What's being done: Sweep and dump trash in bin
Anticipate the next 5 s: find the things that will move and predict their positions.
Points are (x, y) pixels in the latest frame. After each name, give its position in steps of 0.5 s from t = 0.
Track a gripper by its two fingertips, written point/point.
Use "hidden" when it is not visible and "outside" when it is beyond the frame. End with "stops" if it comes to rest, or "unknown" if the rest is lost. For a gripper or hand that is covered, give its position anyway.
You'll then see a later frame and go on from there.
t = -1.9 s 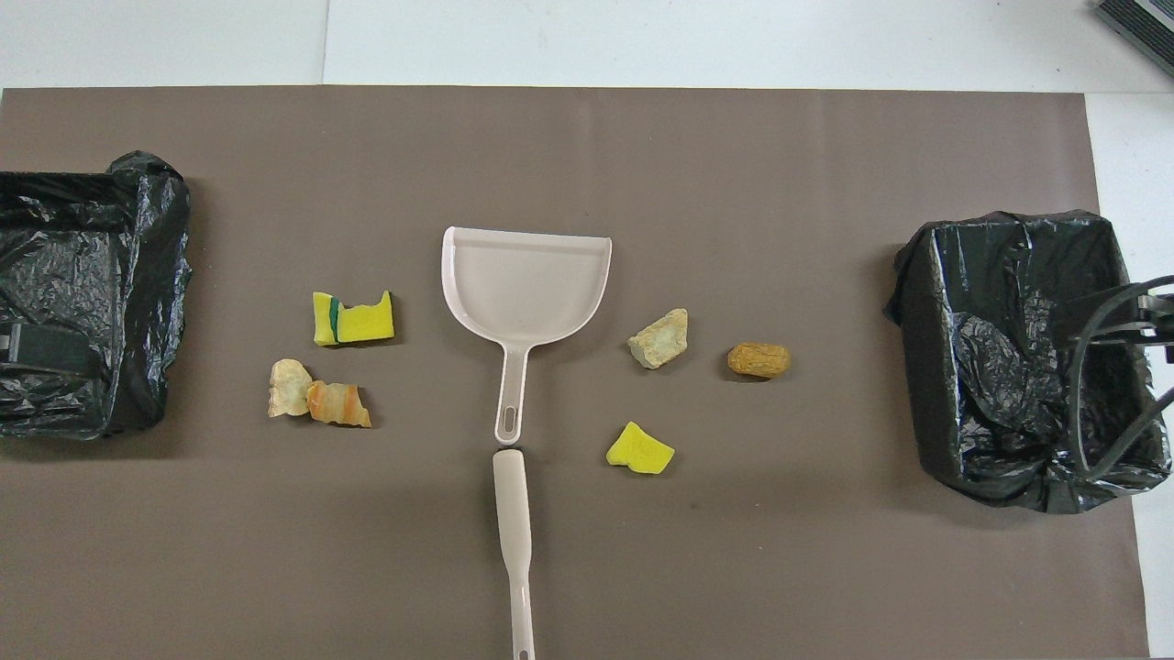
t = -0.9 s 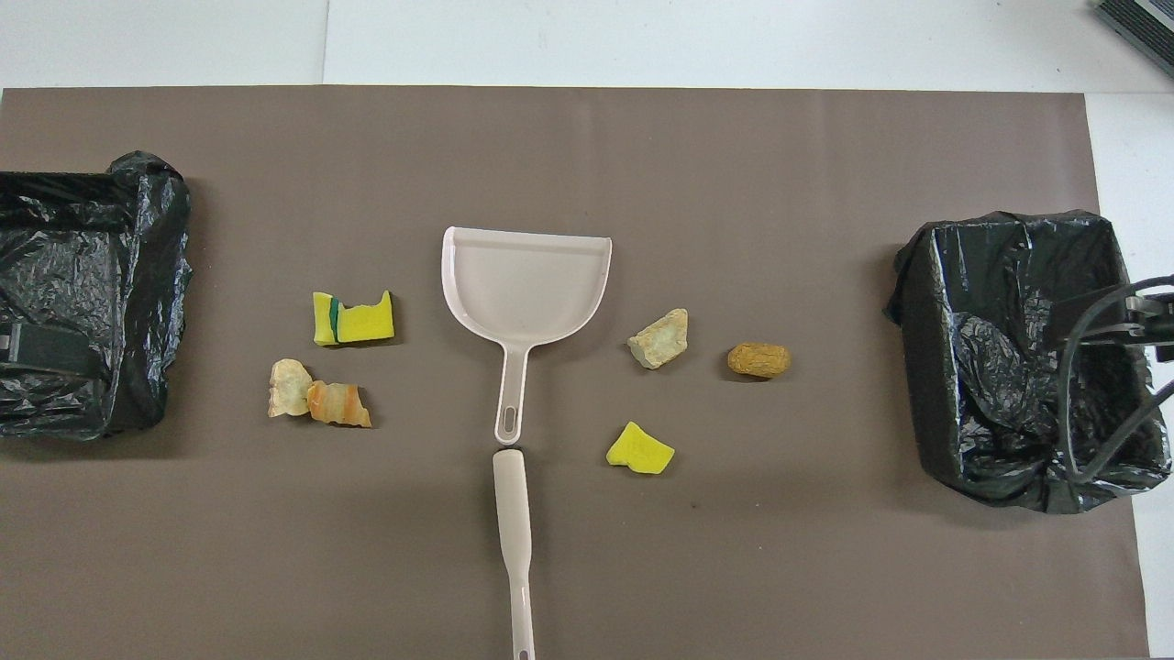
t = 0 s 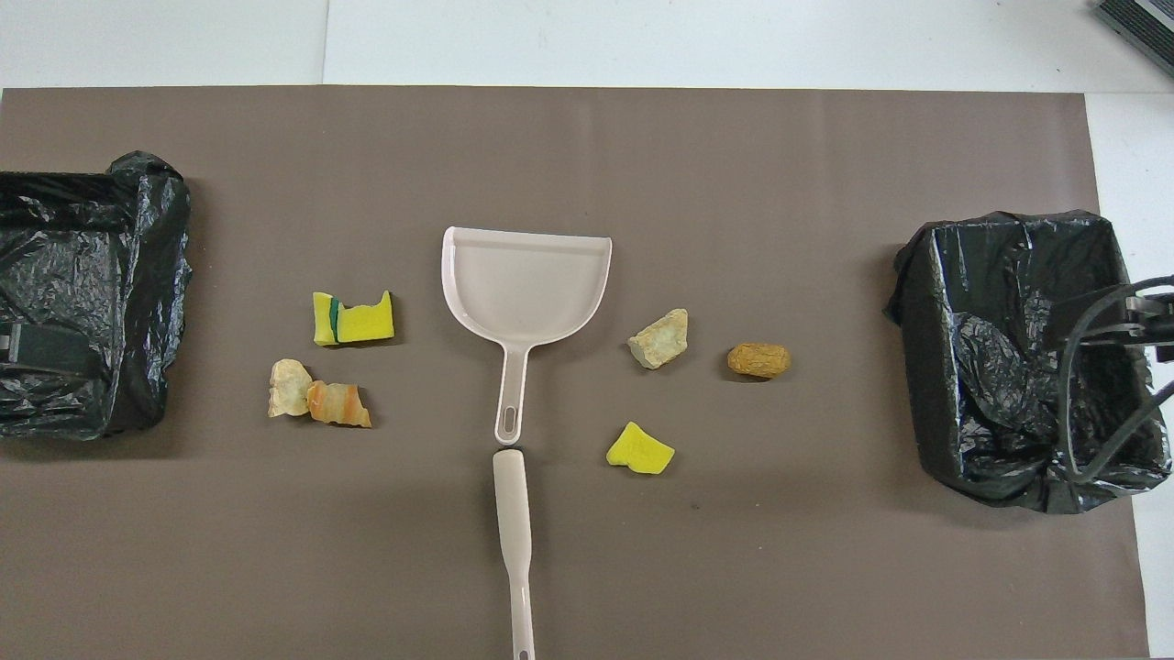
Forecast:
robot's left gripper: (87, 366)/outside (87, 366)/outside (87, 366)/outside (90, 368)/outside (248, 411)/(141, 413) (461, 499)/(370, 509) (543, 583)/(466, 590) (561, 614)/(489, 616) stops

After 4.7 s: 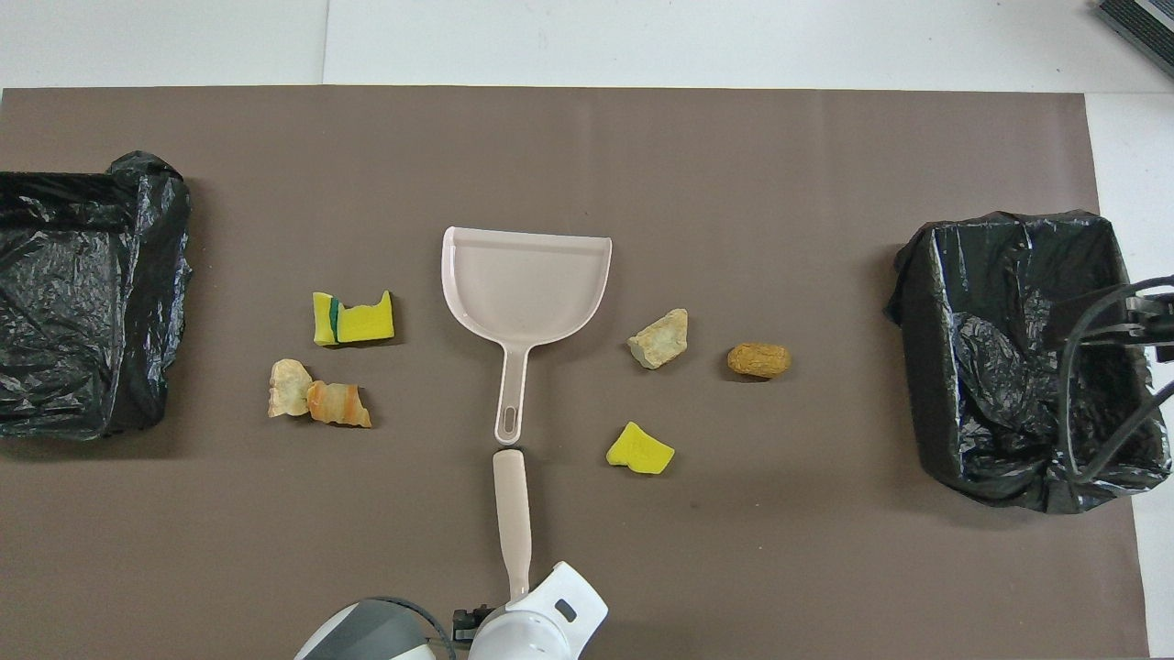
beige hand brush: (516, 550) (510, 549) (496, 547) (437, 536) (313, 485) (228, 387) (187, 368) (186, 374) (191, 382) (192, 383) (200, 386)
robot's left gripper: (558, 611)/(489, 612) (550, 612)/(492, 612) (524, 613)/(504, 613) (470, 607)/(448, 607) (308, 564)/(283, 565) (241, 444)/(217, 448) (197, 437)/(174, 440) (196, 437)/(174, 440) (200, 445)/(179, 449) (201, 446)/(179, 450) (213, 448)/(192, 452)
robot's right gripper: (1159, 349)/(1054, 338) (1160, 349)/(1055, 338) (1160, 351)/(1053, 340) (1122, 336)/(1020, 329) (928, 290)/(843, 283) (717, 300)/(642, 289) (603, 348)/(530, 338) (561, 380)/(491, 380) (540, 398)/(482, 402) (533, 396)/(495, 399) (534, 387)/(510, 388)

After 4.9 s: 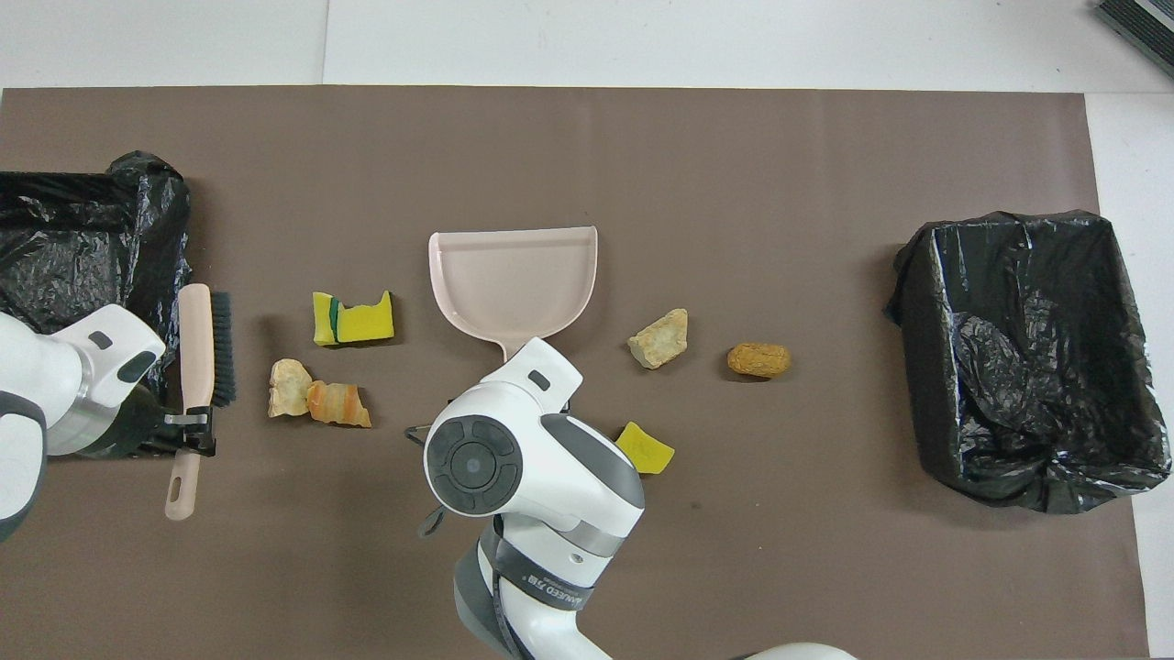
beige dustpan: (514, 299) (562, 230) (573, 245) (568, 304) (573, 348) (571, 363) (572, 363) (572, 363) (572, 363) (567, 367) (575, 361)
beige hand brush: (198, 385) (209, 396) (248, 398) (282, 401) (311, 393) (360, 396) (450, 429) (454, 423) (377, 452) (422, 504) (470, 475)
yellow and green sponge piece: (328, 319) (328, 319) (328, 319) (328, 319) (334, 316) (386, 319) (480, 344) (502, 356) (490, 363) (492, 368) (502, 355)
oblong yellow sponge piece: (367, 319) (367, 319) (367, 319) (367, 319) (376, 315) (426, 316) (522, 332) (559, 337) stops
pale croissant piece: (288, 387) (288, 387) (293, 387) (322, 388) (336, 389) hidden hidden (471, 433) (470, 433) (466, 434) (495, 407)
orange striped croissant piece: (338, 403) (338, 403) (341, 403) (371, 403) (378, 403) (392, 412) (471, 458) (488, 473) (488, 473) (482, 473) hidden
robot's left gripper: (209, 445)/(188, 448) (227, 451)/(206, 457) (267, 449)/(247, 456) (308, 454)/(288, 459) (325, 445)/(306, 449) (377, 451)/(357, 453) (465, 489)/(445, 489) (463, 482)/(442, 482) (392, 513)/(370, 517) (452, 554)/(433, 562) (515, 531)/(496, 538)
robot's right gripper: (530, 392)/(506, 393) (597, 329)/(572, 335) (660, 309)/(642, 326) (672, 311)/(667, 336) (685, 338)/(686, 362) (678, 344)/(679, 368) stops

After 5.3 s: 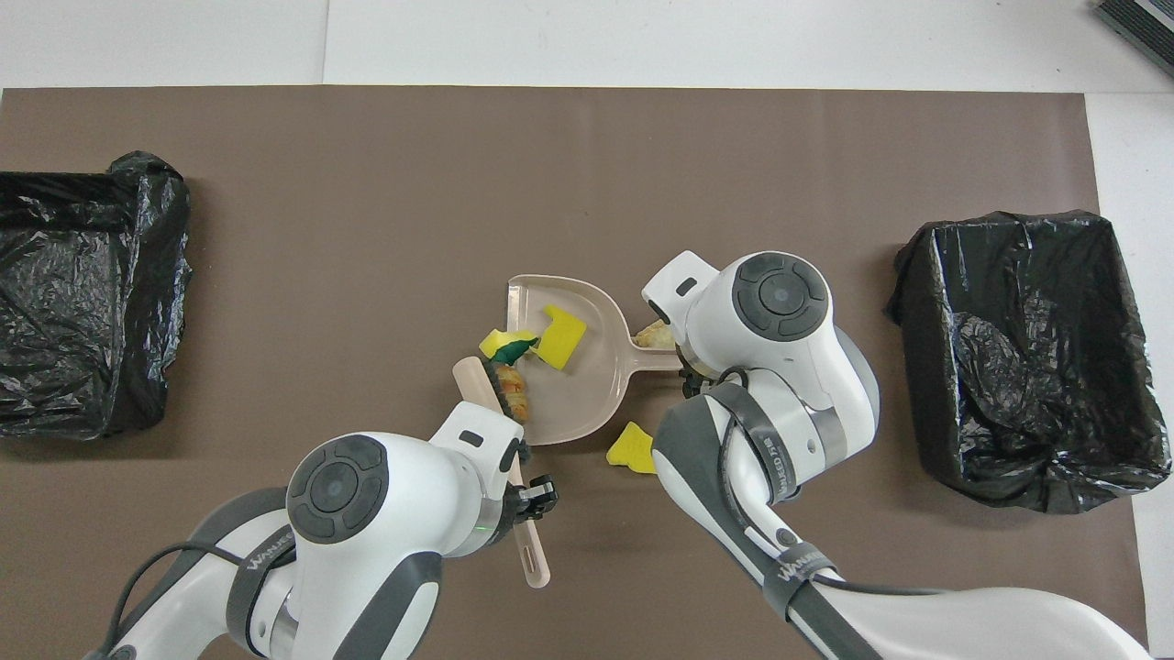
beige dustpan: (580, 358) (587, 364) (594, 375) (598, 391) (598, 391) (600, 390) (599, 389) (598, 389) (595, 386) (584, 373) (578, 362)
beige hand brush: (499, 458) (478, 511) (462, 548) (479, 514) (505, 484) (523, 461) (477, 422) (458, 417) (515, 448) (542, 449) (517, 424)
yellow and green sponge piece: (508, 346) (518, 350) (524, 360) (527, 369) (526, 353) (529, 350) (518, 348) (514, 346) (553, 364) (585, 368) (589, 360)
oblong yellow sponge piece: (560, 337) (570, 342) (577, 353) (579, 366) (578, 365) (577, 364) (575, 359) (572, 359) (598, 370) (610, 365) (604, 354)
pale croissant piece: (512, 391) (513, 394) (512, 403) (513, 409) (517, 389) (518, 384) (521, 385) (519, 385) (554, 398) (577, 395) (564, 380)
orange striped croissant piece: hidden hidden (486, 467) (496, 454) (516, 434) hidden (522, 436) (506, 433) hidden hidden (545, 418)
robot's left gripper: (536, 508)/(518, 515) (485, 544)/(465, 555) (503, 588)/(486, 602) (518, 560)/(501, 571) (541, 523)/(522, 529) (559, 531)/(539, 534) (488, 468)/(468, 472) (478, 469)/(460, 472) (543, 510)/(524, 512) (574, 503)/(554, 506) (547, 476)/(527, 481)
robot's right gripper: (688, 346)/(688, 369) (700, 339)/(700, 363) (704, 355)/(706, 379) (706, 363)/(710, 386) (707, 363)/(710, 386) (709, 360)/(712, 384) (708, 359)/(711, 383) (706, 360)/(710, 383) (707, 359)/(710, 383) (693, 351)/(694, 374) (689, 349)/(689, 372)

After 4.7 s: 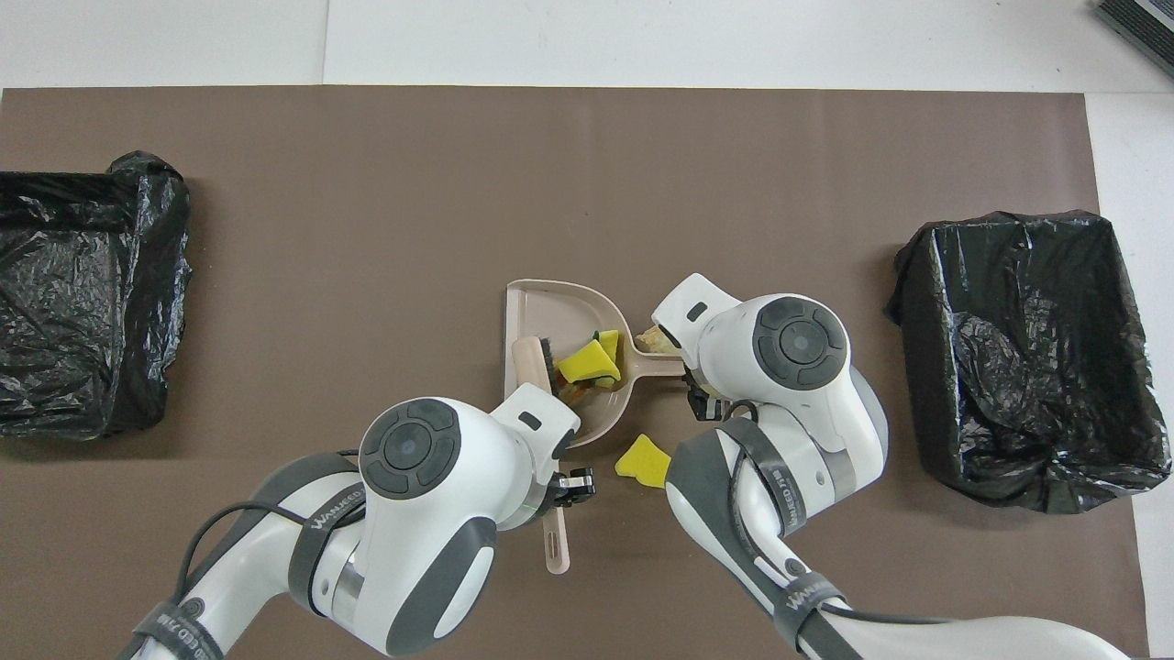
beige dustpan: (578, 365) (585, 357) (639, 335) (769, 298) (912, 298) (1071, 327) (1119, 349) (1139, 364) (1148, 372) (1087, 341) (939, 260)
beige hand brush: (541, 440) (478, 424) (403, 450) (450, 504) (520, 523) (553, 514) (558, 506) stops
yellow and green sponge piece: (589, 363) (597, 355) (654, 334) (787, 298) (932, 297) (1094, 324) (1126, 333) (1050, 311) (987, 293) (987, 293) hidden
oblong yellow sponge piece: (605, 356) (613, 349) (671, 328) (803, 292) (947, 291) (1109, 318) (1149, 334) (1088, 357) (1036, 376) hidden (1057, 361)
pale croissant piece: (576, 387) (569, 374) (622, 356) (744, 323) (882, 322) (1052, 349) (1094, 365) (1048, 350) (1011, 337) stops
orange striped croissant piece: hidden (550, 415) (594, 399) (714, 369) (852, 370) (1022, 398) (1068, 417) (1040, 422) (1016, 425) stops
robot's left gripper: (566, 495)/(547, 498) (507, 473)/(486, 478) (398, 528)/(373, 530) (446, 594)/(423, 593) (546, 585)/(526, 585) (575, 578)/(555, 580) (571, 562)/(552, 562) (575, 559)/(546, 560) (592, 529)/(521, 535) (501, 410)/(424, 426) (359, 379)/(278, 390)
robot's right gripper: (690, 350)/(690, 374) (688, 341)/(688, 364) (759, 321)/(759, 347) (906, 277)/(906, 305) (1066, 283)/(1066, 312) outside outside outside outside outside (1100, 275)/(1090, 305)

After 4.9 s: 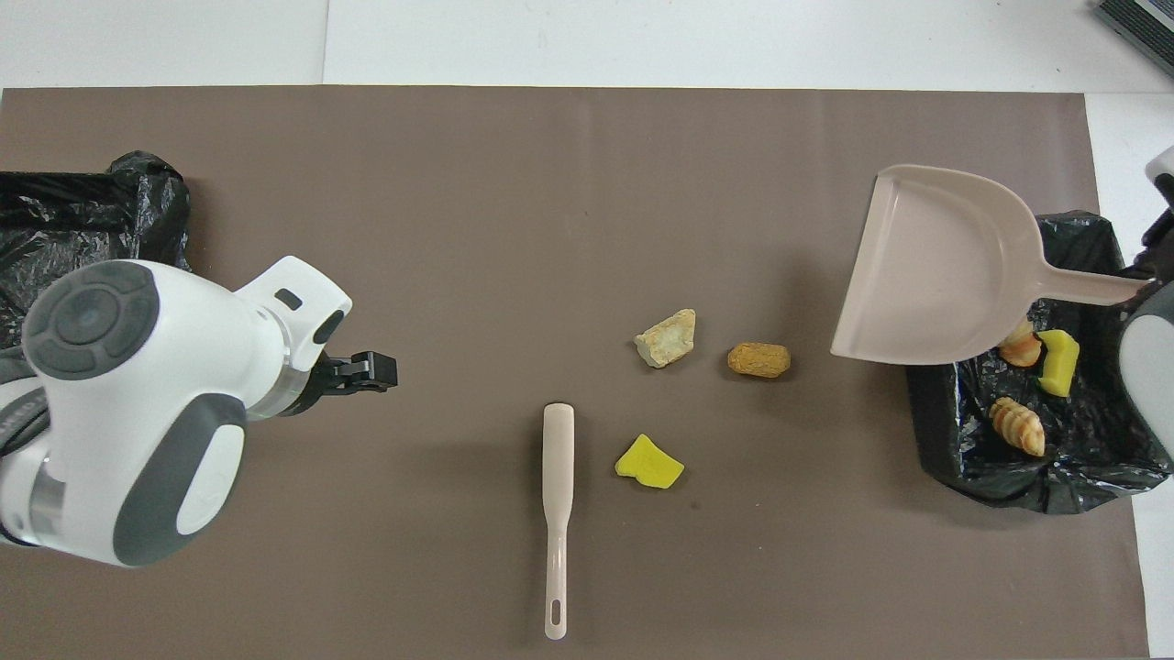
beige dustpan: (958, 268) (824, 208) (710, 197) (605, 194) (568, 203) stops
beige hand brush: (558, 506) (558, 506) (558, 506) (558, 506) (558, 506) (558, 506) (558, 506) (558, 506) (558, 506) (571, 498) (620, 470)
robot's left gripper: (379, 380)/(299, 392) (236, 372)/(151, 380) (137, 392)/(36, 397) (113, 394)/(5, 399) (111, 392)/(4, 396) (105, 396)/outside (105, 398)/outside (92, 398)/outside (82, 397)/outside (80, 396)/outside (77, 375)/outside
robot's right gripper: (1127, 278)/(1119, 308) (943, 282)/(921, 302) (773, 276)/(748, 285) (622, 291)/(598, 295) (584, 288)/(550, 288) (603, 300)/(532, 302) (598, 432)/(524, 434) (601, 530)/(532, 526) (592, 558)/(530, 553) (570, 559)/(548, 557) (624, 529)/(603, 527)

